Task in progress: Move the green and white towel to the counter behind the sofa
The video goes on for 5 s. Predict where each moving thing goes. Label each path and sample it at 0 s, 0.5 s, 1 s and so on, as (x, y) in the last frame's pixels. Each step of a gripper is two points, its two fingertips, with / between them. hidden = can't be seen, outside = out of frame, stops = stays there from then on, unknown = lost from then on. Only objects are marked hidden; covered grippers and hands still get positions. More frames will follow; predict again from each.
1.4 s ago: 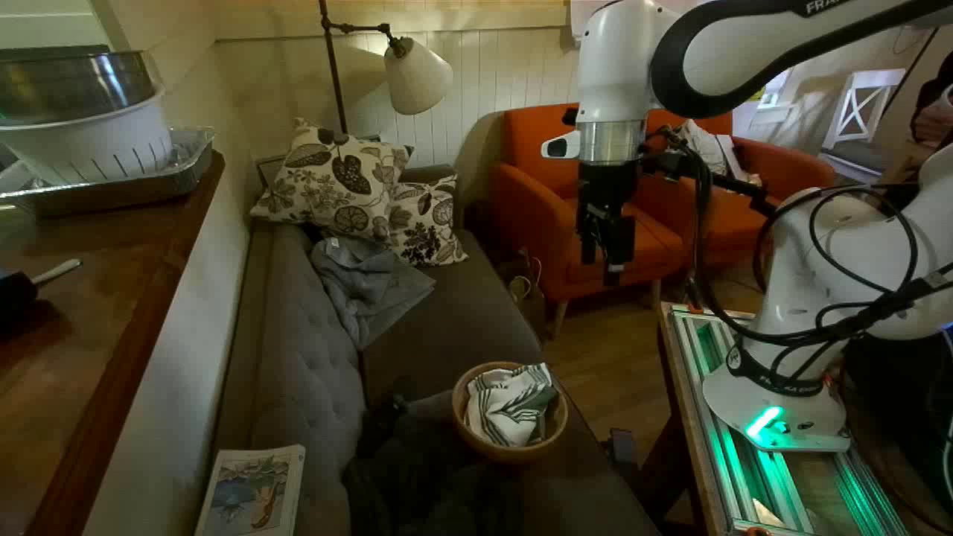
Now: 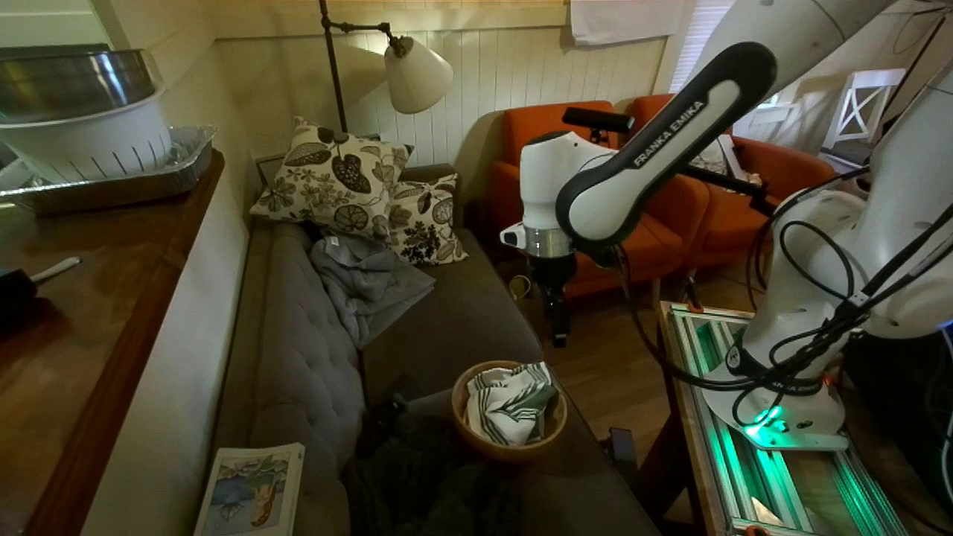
green and white striped towel: (509, 404) (509, 404) (509, 404) (509, 404) (509, 405) (508, 407) (507, 408) (506, 408) (503, 410) (491, 401) (483, 387)
gripper: (550, 318)/(559, 345) (558, 351)/(562, 374) (537, 352)/(533, 379) (526, 376)/(514, 405) (511, 397)/(494, 423) (506, 415)/(489, 443) (504, 424)/(495, 441) (502, 430)/(498, 437) (505, 425)/(503, 432) (482, 387)/(481, 394) (486, 376)/(485, 383)

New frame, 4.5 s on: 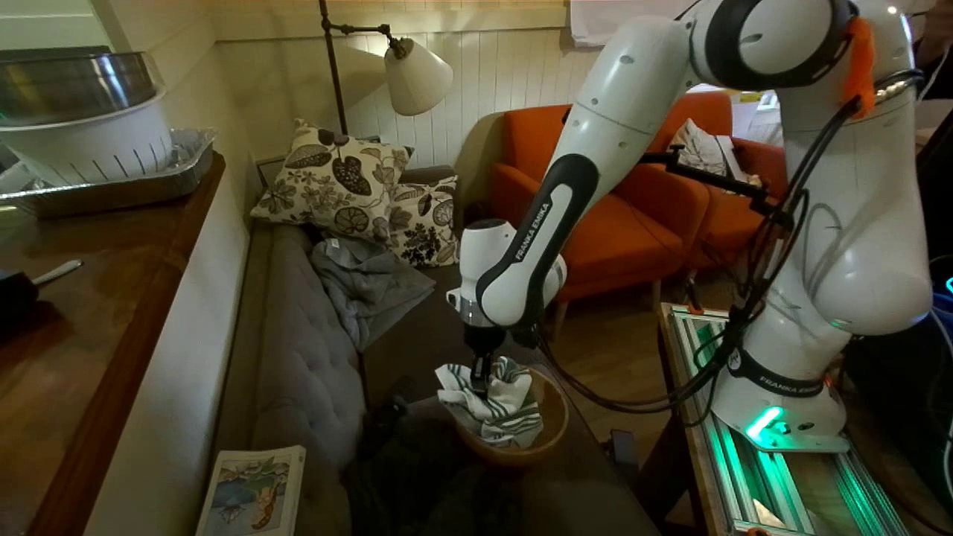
green and white striped towel: (491, 402) (488, 390) (414, 359) (279, 272) (144, 184) (98, 220) (51, 296) (9, 370) (24, 381) (48, 381) (56, 378)
gripper: (483, 390)/(482, 396) (487, 377)/(486, 384) (410, 337)/(409, 345) (301, 247)/(300, 258) (150, 123)/(144, 134) (117, 115)/(111, 127) outside outside outside outside outside

